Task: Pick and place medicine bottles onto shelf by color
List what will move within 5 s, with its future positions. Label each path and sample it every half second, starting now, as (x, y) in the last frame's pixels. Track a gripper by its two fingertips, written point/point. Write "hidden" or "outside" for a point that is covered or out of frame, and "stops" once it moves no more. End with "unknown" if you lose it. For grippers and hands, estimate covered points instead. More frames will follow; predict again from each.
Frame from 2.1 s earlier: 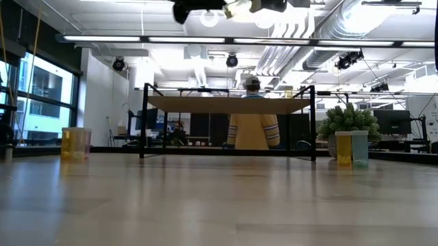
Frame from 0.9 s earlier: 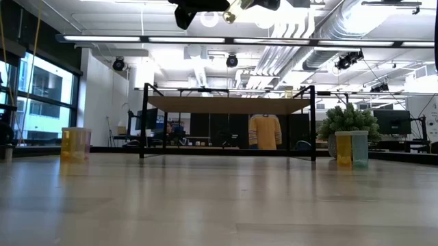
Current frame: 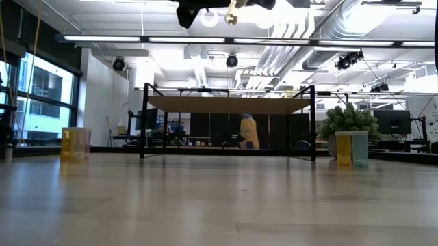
pale yellow medicine bottle: (233, 12) (280, 49) (288, 75) (291, 88) (291, 92) stops
robot's left gripper: (229, 3)/(229, 3) outside outside outside outside outside outside outside outside outside outside
robot's right gripper: outside/(239, 8) (277, 44)/(281, 45) (287, 72)/(293, 72) (290, 84)/(297, 83) (287, 88)/(293, 87) (287, 89)/(294, 88) (286, 89)/(294, 89) (286, 89)/(296, 88) (288, 80)/(298, 80) (304, 45)/(311, 47) (289, 0)/(291, 11)

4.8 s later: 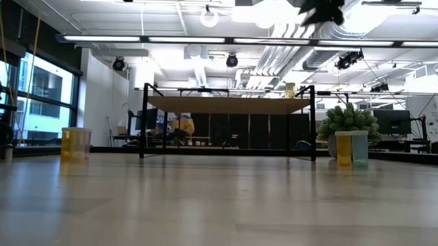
robot's left gripper: outside outside outside outside outside outside (153, 1)/outside (95, 72)/(104, 66) (85, 105)/(92, 111) (81, 116)/(86, 122) (80, 123)/(83, 129)
robot's right gripper: (294, 18)/(299, 27) outside/(290, 8) outside outside outside outside outside outside outside outside outside

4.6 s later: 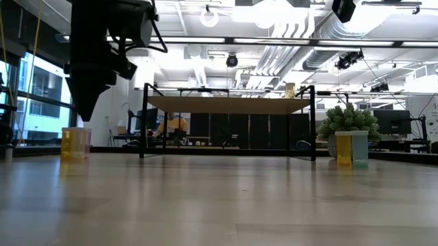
robot's left gripper: (81, 116)/(86, 122) (80, 124)/(82, 130) (78, 125)/(80, 133) (83, 127)/(83, 134) (81, 128)/(80, 135) (81, 128)/(78, 135) (82, 128)/(77, 134) (81, 129)/(75, 134) (84, 127)/(78, 134) (74, 130)/(67, 138) (83, 132)/(78, 140)

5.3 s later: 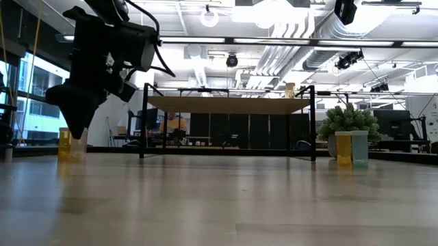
pale yellow medicine bottle: (79, 146) (78, 146) (73, 143) (87, 130) (100, 98) (143, 53) (192, 64) (202, 85) stops
robot's left gripper: (82, 132)/(76, 139) (81, 133)/(78, 137) (79, 131)/(75, 135) (92, 120)/(89, 123) (99, 94)/(96, 92) (147, 39)/(145, 35) (196, 55)/(197, 54) (200, 78)/(201, 79) stops

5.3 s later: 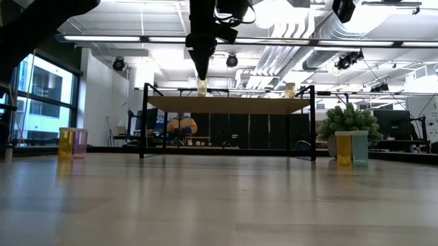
pale yellow medicine bottle: (202, 87) (202, 87) (202, 87) (202, 87) (202, 87) (202, 87) (202, 87) (205, 84) (218, 74) (231, 64) (266, 59)
robot's left gripper: (202, 78)/(201, 80) (206, 70)/(206, 72) (219, 29)/(226, 21) outside outside outside outside outside outside outside outside
robot's right gripper: outside outside outside outside (247, 18)/(249, 25) (209, 60)/(224, 70) (194, 73)/(209, 82) (196, 74)/(203, 78) (198, 74)/(204, 78) (208, 58)/(214, 62) (266, 49)/(270, 53)

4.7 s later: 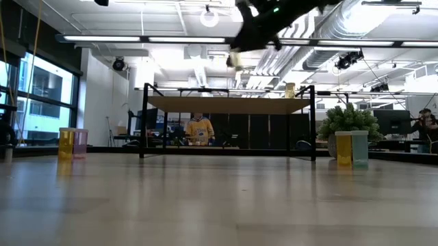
pale yellow medicine bottle: (236, 59) (285, 59) (290, 80) (292, 91) stops
robot's right gripper: (231, 48)/(236, 51) (282, 47)/(286, 51) (285, 67)/(291, 70) (287, 79)/(293, 81) (288, 81)/(294, 83) (288, 81)/(295, 83) (286, 81)/(297, 85) (289, 76)/(302, 80) (286, 24)/(292, 40) outside (338, 46)/(339, 50)

